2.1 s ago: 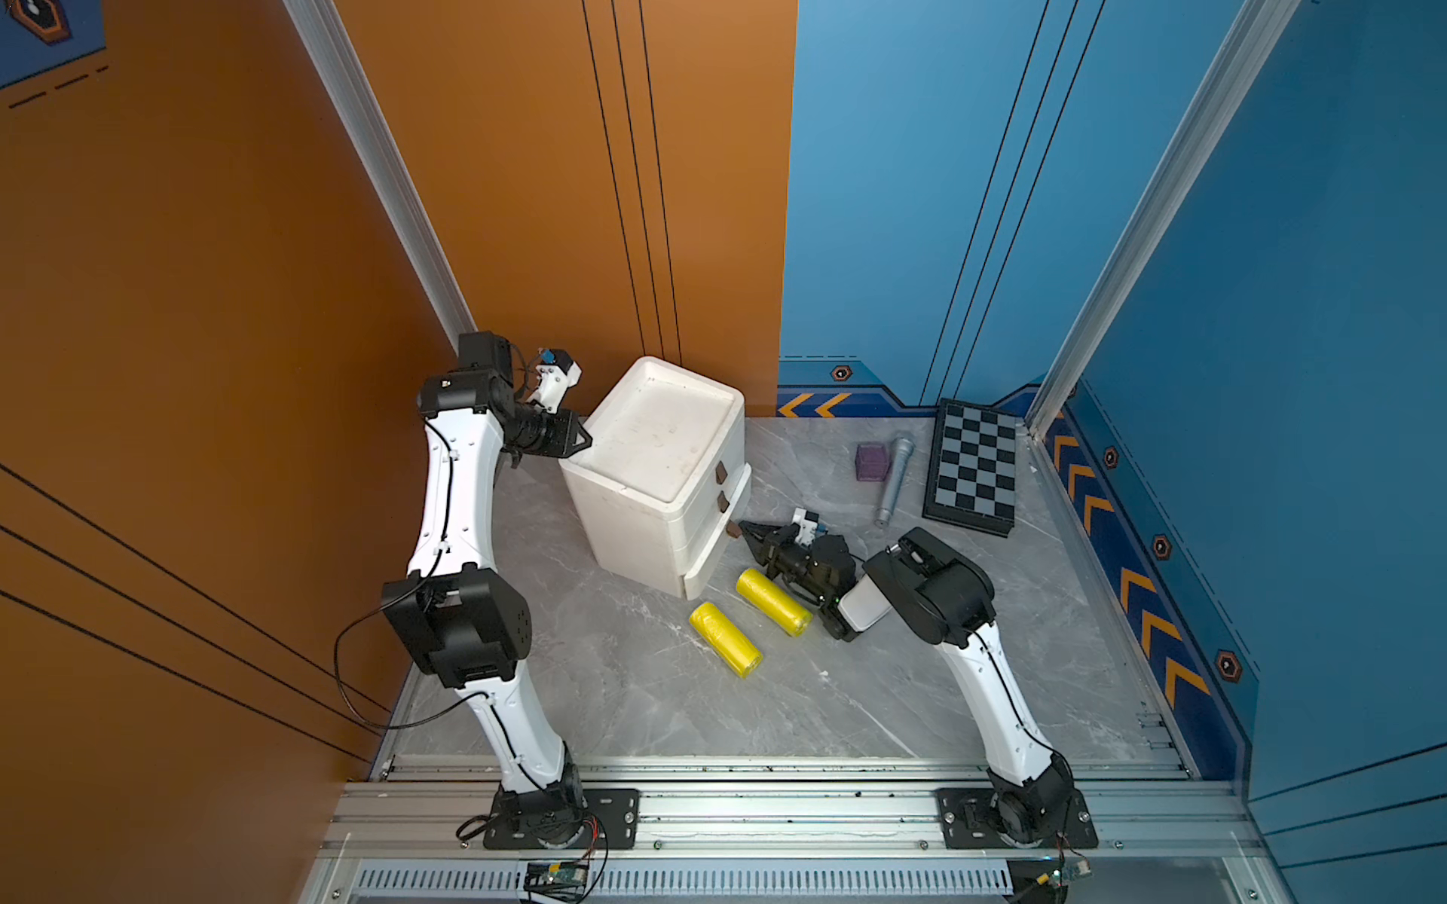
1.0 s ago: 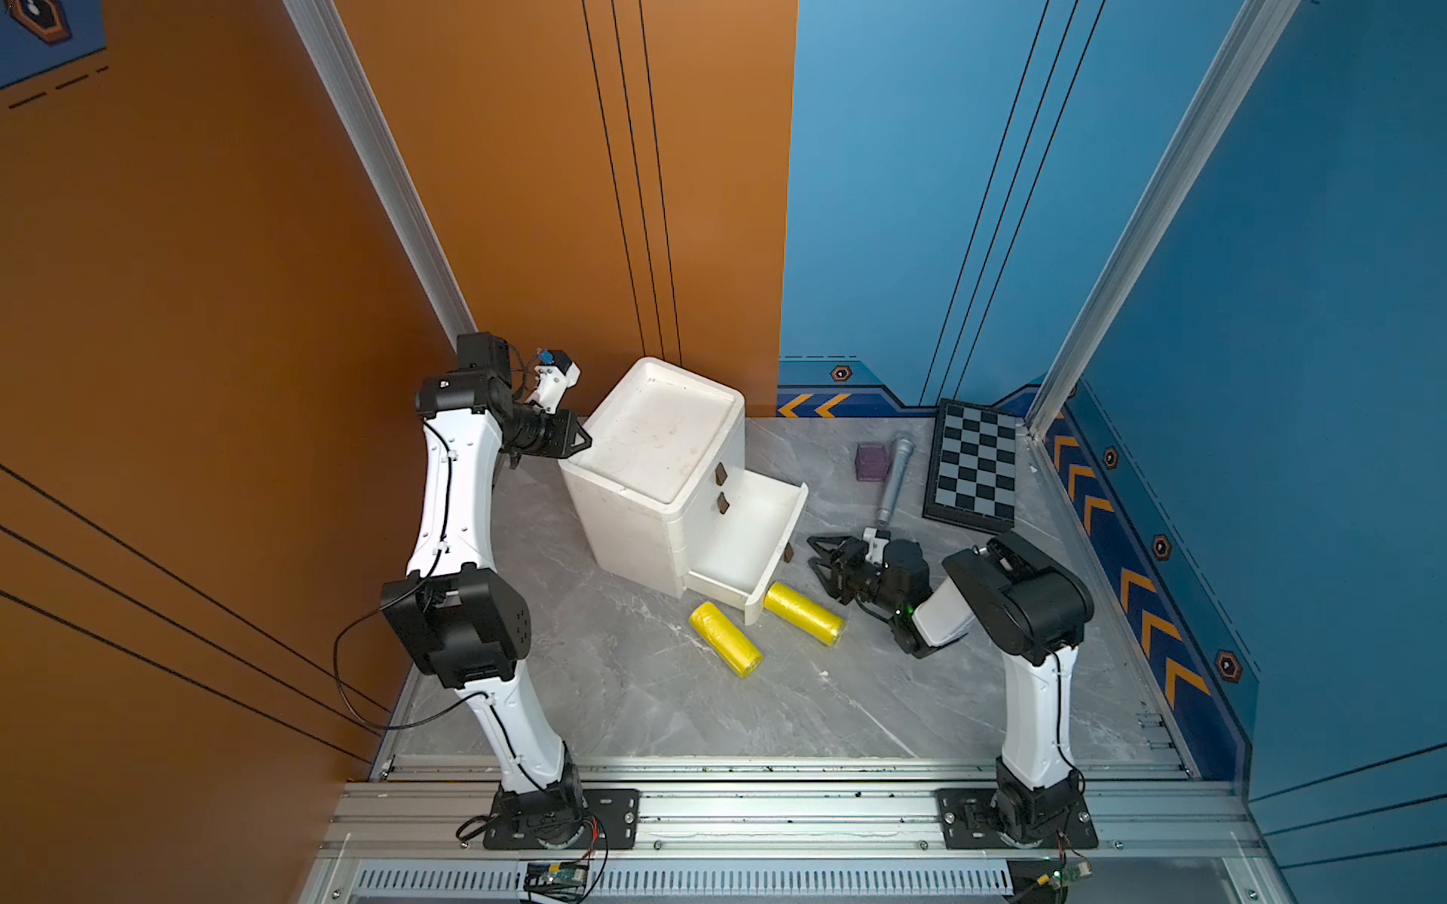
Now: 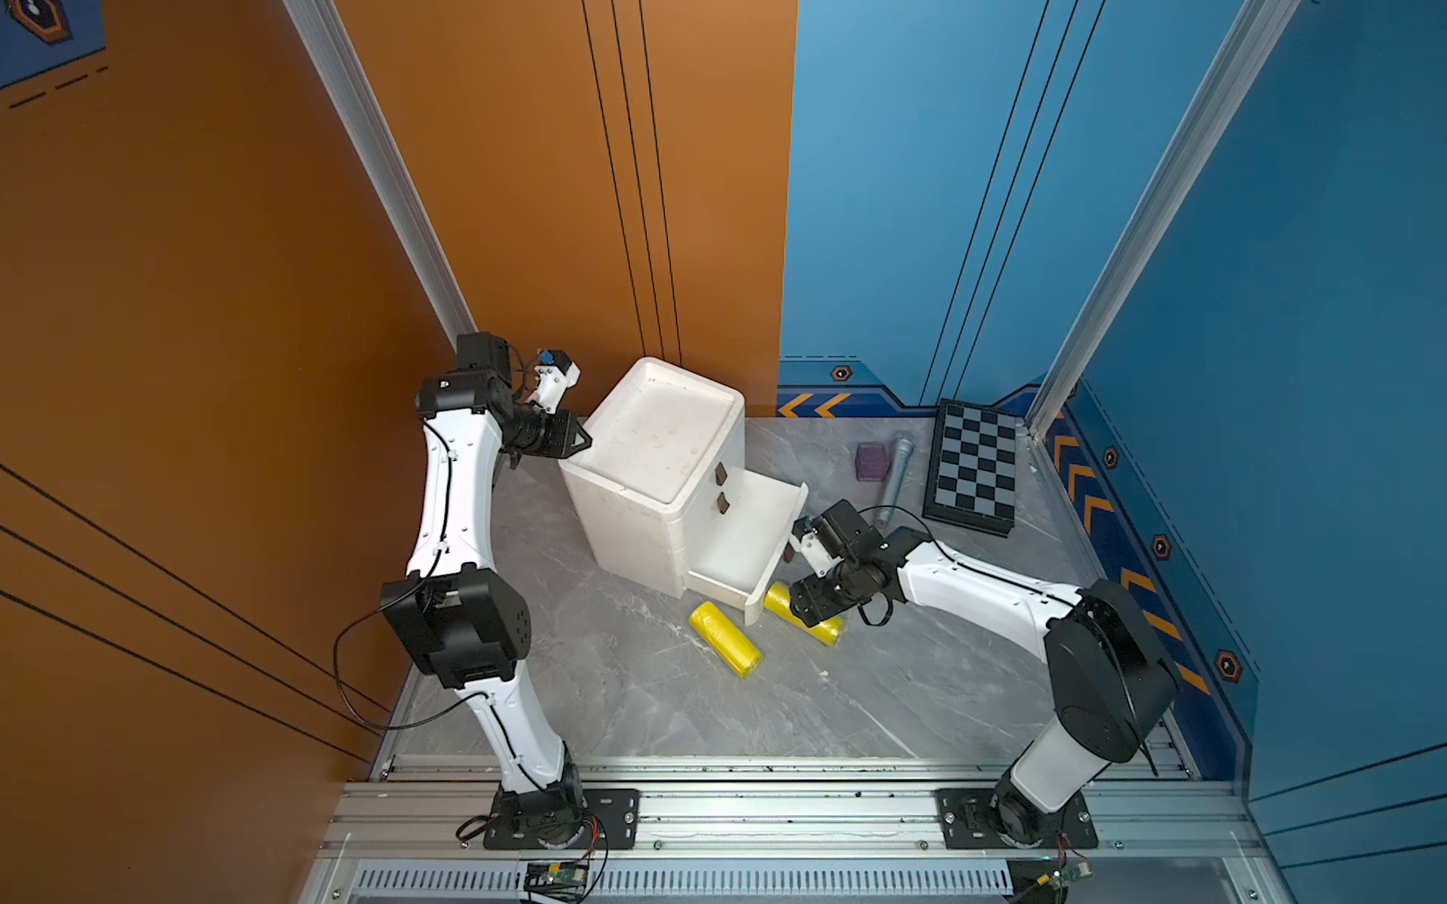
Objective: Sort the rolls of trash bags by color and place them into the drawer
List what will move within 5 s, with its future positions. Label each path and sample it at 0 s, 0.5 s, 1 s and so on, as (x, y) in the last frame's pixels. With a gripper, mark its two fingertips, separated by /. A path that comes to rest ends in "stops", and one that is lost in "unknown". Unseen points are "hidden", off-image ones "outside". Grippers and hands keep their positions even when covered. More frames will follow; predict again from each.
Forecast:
yellow trash bag roll: (803, 612) (803, 617) (828, 612) (787, 536) (747, 516) (738, 545) stops
yellow trash bag roll: (723, 637) (723, 637) (723, 637) (723, 637) (723, 637) (723, 637) (723, 637) (723, 638) (723, 639) (718, 632) (764, 537)
robot's right gripper: (793, 610)/(829, 592) (794, 632)/(814, 617) (818, 625)/(835, 616) (777, 538)/(793, 545) (734, 508)/(748, 523) (730, 509)/(756, 532) (716, 590)/(751, 578) (724, 648)/(756, 623) (714, 657)/(744, 631) (717, 649)/(731, 638) (754, 544)/(770, 544)

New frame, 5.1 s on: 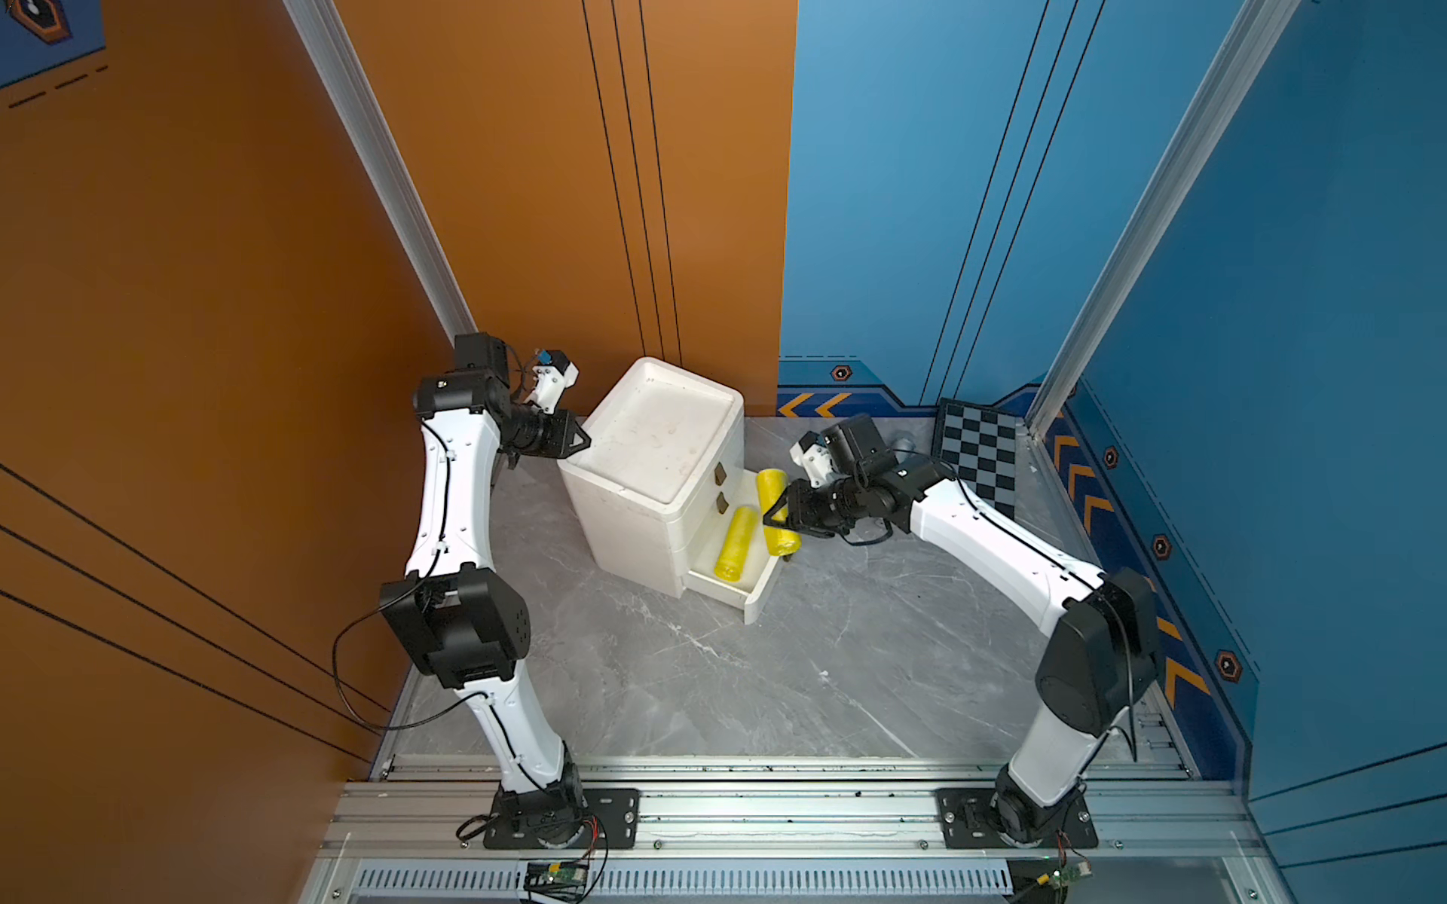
yellow trash bag roll: (775, 513) (771, 513) (764, 538) (766, 536) (766, 536) (766, 536) (736, 524) hidden hidden hidden hidden
white drawer: (744, 540) (744, 540) (744, 540) (744, 540) (744, 540) (744, 540) (719, 533) (699, 525) (691, 521) stops
robot's left gripper: (580, 442)/(587, 442) (580, 442)/(587, 442) (580, 442)/(587, 443) (580, 442)/(587, 443) (580, 442)/(587, 443) (580, 442)/(587, 443) (581, 443)/(589, 443) (585, 440)/(593, 441) (583, 440)/(590, 441) (584, 407)/(600, 408) (557, 378)/(606, 382)
robot's right gripper: (765, 523)/(781, 526) (758, 517)/(777, 526) (749, 512)/(776, 525) (809, 515)/(826, 522) (812, 550)/(815, 551) (794, 551)/(797, 553) (765, 537)/(768, 539) (724, 530)/(727, 533) (720, 534)/(725, 539) (693, 557)/(700, 561) (724, 521)/(758, 527)

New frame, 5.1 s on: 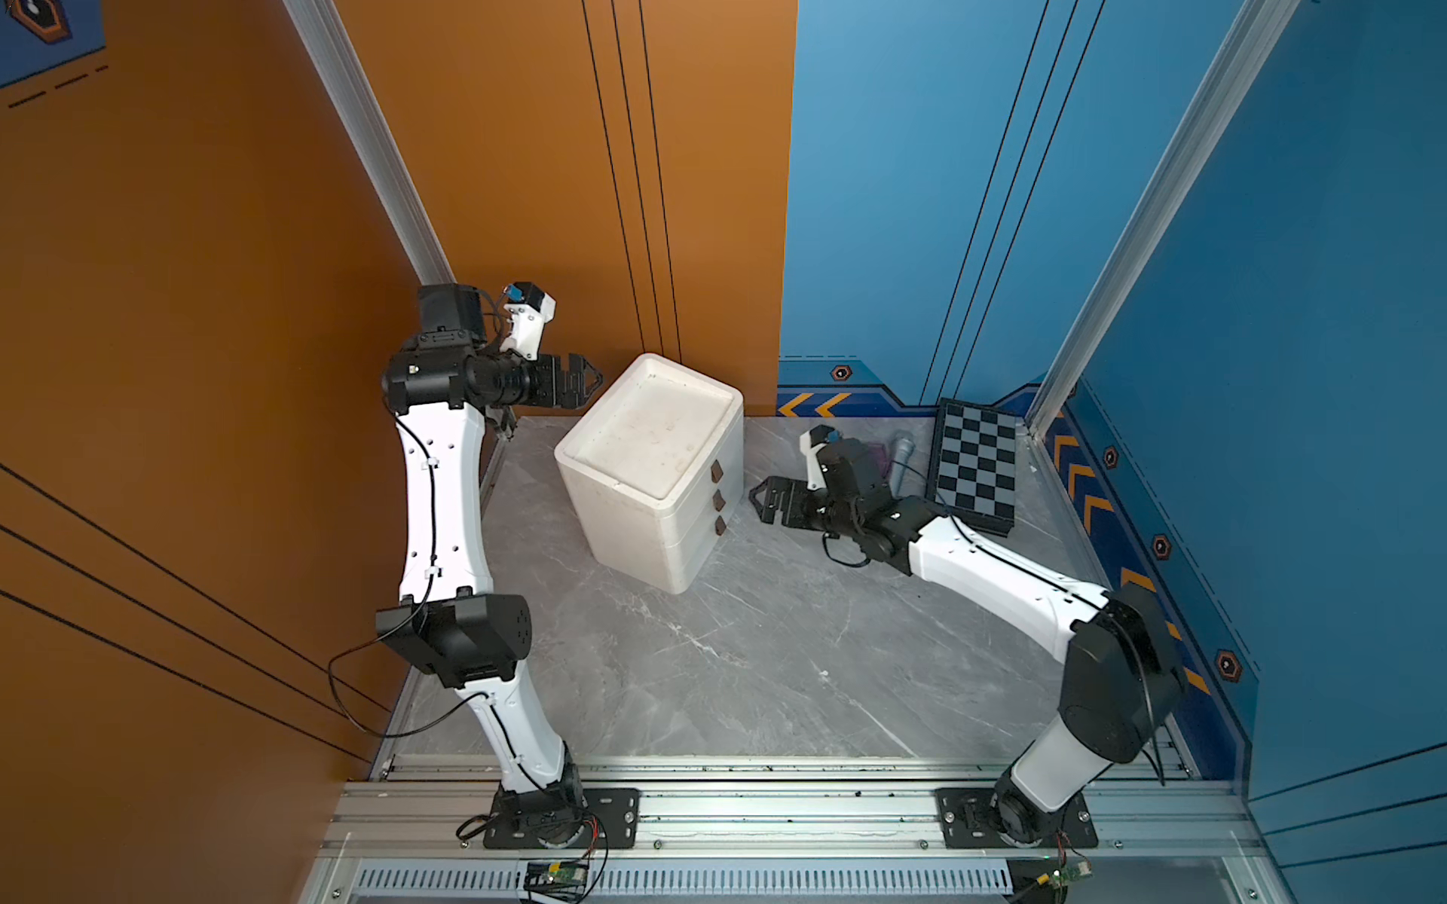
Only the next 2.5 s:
robot's left gripper: (549, 376)/(601, 379) (486, 448)/(551, 440) (532, 532)/(588, 523) (563, 558)/(617, 555) stops
robot's right gripper: (749, 498)/(795, 505) (887, 475)/(947, 479) (940, 518)/(999, 525) (957, 514)/(1016, 527) (951, 554)/(1007, 566) (941, 543)/(997, 551)

